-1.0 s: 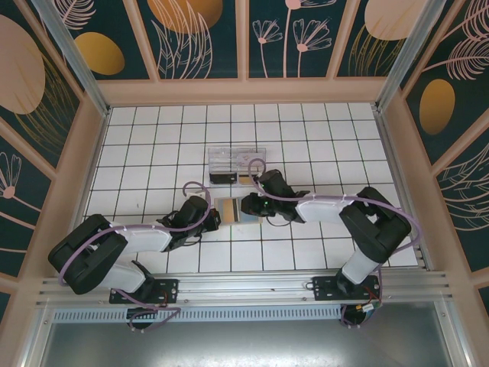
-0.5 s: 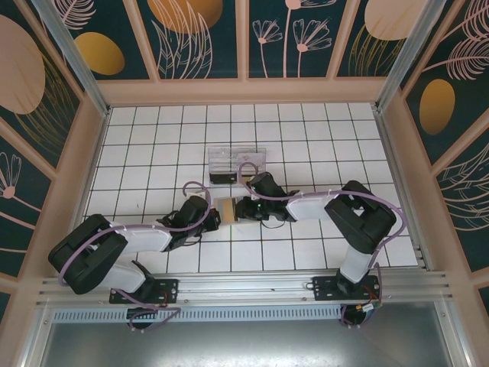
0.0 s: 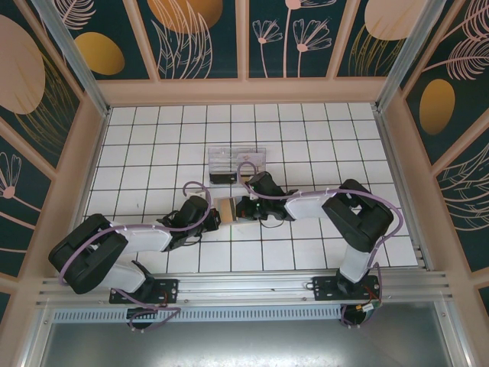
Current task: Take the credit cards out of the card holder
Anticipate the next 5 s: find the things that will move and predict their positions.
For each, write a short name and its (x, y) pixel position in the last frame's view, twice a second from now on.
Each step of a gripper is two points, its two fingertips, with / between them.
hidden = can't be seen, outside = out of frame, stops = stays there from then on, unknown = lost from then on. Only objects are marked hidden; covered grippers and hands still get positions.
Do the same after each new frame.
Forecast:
gold credit card: (228, 210) (244, 203) (251, 189) (249, 174) hidden hidden hidden hidden hidden (251, 179) (251, 179)
robot's left gripper: (218, 216)/(218, 216) (218, 216)/(218, 216) (218, 215)/(219, 215) (200, 206)/(218, 203) (185, 209)/(202, 206) (184, 211)/(201, 208) (184, 212)/(202, 209) (184, 212)/(201, 209) (183, 212)/(200, 209) stops
robot's right gripper: (237, 213)/(237, 213) (248, 209)/(249, 209) (263, 195)/(263, 195) (253, 181)/(253, 181) (255, 184)/(255, 184) (253, 178)/(253, 178) (257, 177)/(257, 177) (256, 180)/(256, 177) (256, 173)/(257, 164) (258, 170)/(262, 159) (282, 154)/(296, 146)

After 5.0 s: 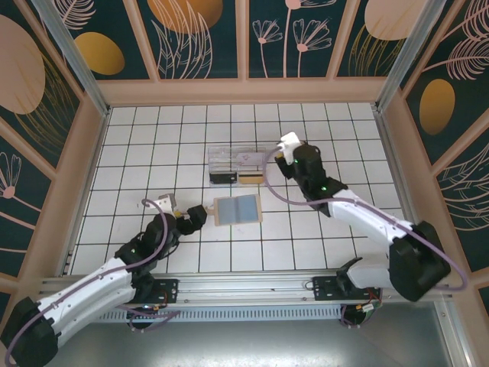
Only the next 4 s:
robot's left gripper: (180, 213)/(201, 207) (176, 191)/(202, 183) (200, 192)/(216, 188) (219, 212)/(227, 210) (230, 212)/(238, 211) (208, 202)/(232, 197) (153, 182)/(180, 172) (113, 178)/(138, 163) (119, 175)/(145, 164)
robot's right gripper: (281, 154)/(296, 146) (290, 172)/(318, 168) (293, 173)/(320, 173) (277, 184)/(302, 182) (278, 183)/(303, 182) (284, 179)/(311, 179) (311, 163)/(339, 167) (337, 166)/(363, 174) (337, 163)/(363, 170)

